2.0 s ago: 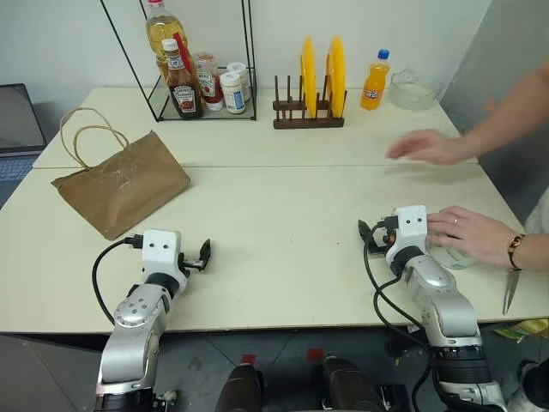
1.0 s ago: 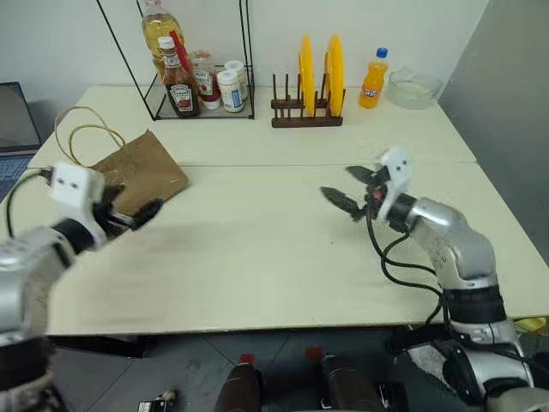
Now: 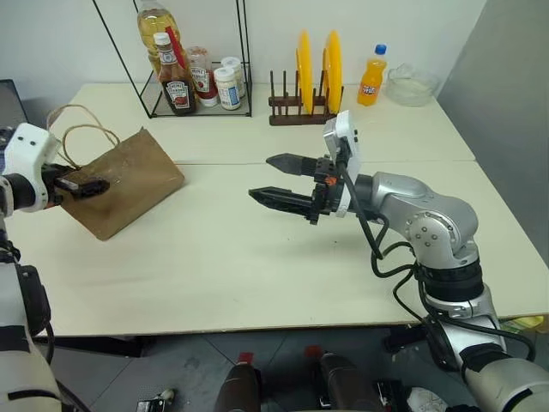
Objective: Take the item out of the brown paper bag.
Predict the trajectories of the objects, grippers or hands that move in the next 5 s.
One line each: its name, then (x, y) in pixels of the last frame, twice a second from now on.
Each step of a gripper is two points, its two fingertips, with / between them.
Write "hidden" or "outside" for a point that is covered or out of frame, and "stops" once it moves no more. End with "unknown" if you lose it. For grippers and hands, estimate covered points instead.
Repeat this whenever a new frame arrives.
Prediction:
brown paper bag: (123, 182) (129, 179) (172, 168) (249, 165) (288, 174) (285, 173) (280, 174) (277, 176) (279, 180) (281, 185) (282, 186)
left gripper: (94, 174)/(109, 185) (113, 182)/(119, 187) (152, 163)/(153, 166) (229, 156)/(229, 159) (268, 158)/(270, 167) (261, 151)/(268, 173) (231, 185)/(249, 208) (220, 215)/(247, 238) (218, 224)/(246, 245) (216, 233)/(244, 252) (221, 232)/(249, 252)
right gripper: (248, 192)/(265, 161) (253, 187)/(274, 155) (275, 181)/(298, 152) (319, 187)/(347, 160) (342, 202)/(374, 179) (345, 200)/(377, 179) (330, 147)/(359, 123) (312, 124)/(334, 102) (308, 146)/(324, 129) (304, 168)/(314, 156) (305, 178)/(306, 173)

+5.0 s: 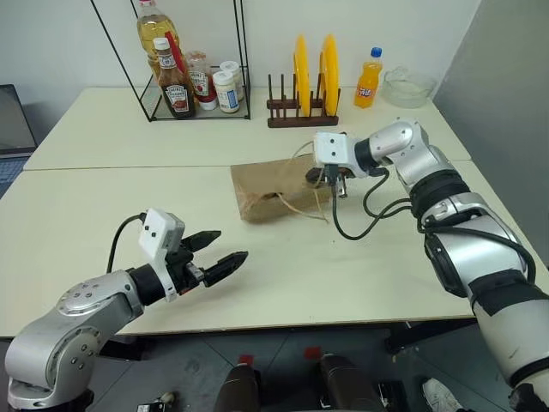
brown paper bag: (282, 186) (298, 216) (301, 217) (304, 219) (304, 219) (304, 219) (306, 216) (304, 211) (304, 212) (305, 211) (302, 206)
left gripper: (221, 232)/(249, 252) (218, 254)/(243, 277) (235, 270)/(257, 295) (263, 286)/(283, 312) (272, 288)/(290, 315) (278, 286)/(296, 313) (294, 276)/(314, 302) (307, 265)/(329, 286) (312, 266)/(333, 283) (318, 266)/(323, 272) (320, 263)/(322, 266)
right gripper: (305, 178)/(306, 173) (320, 219)/(322, 215) (328, 251)/(326, 234) (334, 288)/(325, 253) (339, 295)/(329, 261) (334, 287)/(327, 259) (316, 247)/(316, 244) (311, 237)/(311, 234) (311, 235)/(311, 232) (309, 232)/(309, 229) (303, 193)/(303, 189)

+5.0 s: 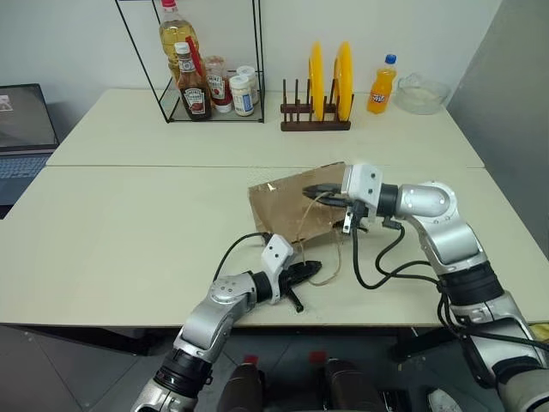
brown paper bag: (302, 206) (292, 197) (284, 194) (284, 196) (285, 199) (286, 200) (288, 190) (290, 181) (289, 183) (288, 194) (288, 196)
cola bottle with red cap: hidden hidden hidden hidden hidden (283, 209) hidden hidden (286, 189) (284, 201) (285, 203)
left gripper: (320, 263)/(322, 266) (315, 255)/(317, 258) (311, 252)/(313, 256) (304, 253)/(306, 257) (296, 255)/(299, 260) (278, 247)/(287, 259) (251, 210)/(261, 234) (223, 173)/(236, 209) (224, 122)/(238, 158) (276, 179)/(286, 220) (298, 186)/(308, 221)
right gripper: (303, 193)/(303, 189) (288, 156)/(288, 152) (287, 142)/(287, 137) (288, 130)/(289, 126) (289, 120)/(290, 115) (289, 114)/(290, 109) (290, 119)/(291, 114) (290, 124)/(292, 119) (280, 126)/(280, 122) (274, 136)/(276, 131) (274, 135)/(276, 130)

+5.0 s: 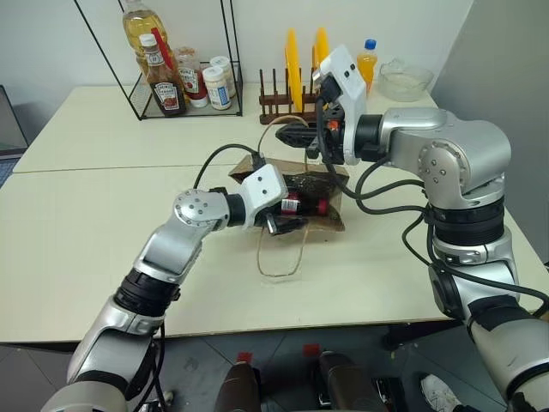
brown paper bag: (288, 196) (290, 197) (290, 197) (290, 195) (292, 197) (292, 194) (292, 194) (293, 194) (297, 198) (297, 200) (302, 201)
cola bottle with red cap: (285, 203) (287, 203) (287, 205) (287, 204) (287, 205) (287, 204) (287, 204) (289, 204) (291, 206) (292, 209) (294, 211)
left gripper: (298, 186)/(308, 221) (305, 192)/(314, 218) (305, 194)/(314, 218) (309, 203)/(312, 212) (311, 206)/(312, 213) (312, 202)/(316, 210) (307, 197)/(314, 208) (303, 192)/(311, 210) (305, 190)/(312, 212) (304, 192)/(309, 217) (306, 193)/(307, 222)

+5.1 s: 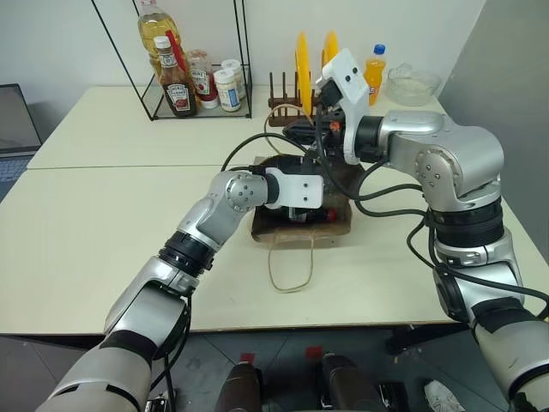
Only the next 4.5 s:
brown paper bag: (303, 201) (295, 204) (294, 204) (288, 205) (281, 210) (286, 222) stops
cola bottle with red cap: (294, 211) (290, 210) (289, 212) (287, 209) (277, 199) (250, 174) (155, 140) (125, 189) (147, 192) (168, 195)
left gripper: (306, 193)/(306, 223) (306, 197)/(305, 227) (305, 201)/(304, 229) (303, 196)/(302, 227) (295, 180)/(297, 218) (263, 147)/(279, 185) (149, 114)/(181, 131) (102, 179)/(150, 179) (140, 186)/(184, 193) (178, 192)/(217, 207)
right gripper: (282, 131)/(284, 127) (277, 135)/(279, 131) (278, 136)/(280, 132) (286, 135)/(288, 130) (292, 136)/(294, 131) (292, 139)/(293, 135) (291, 140)/(293, 135) (290, 139)/(292, 135) (291, 146)/(300, 131) (293, 154)/(308, 127)

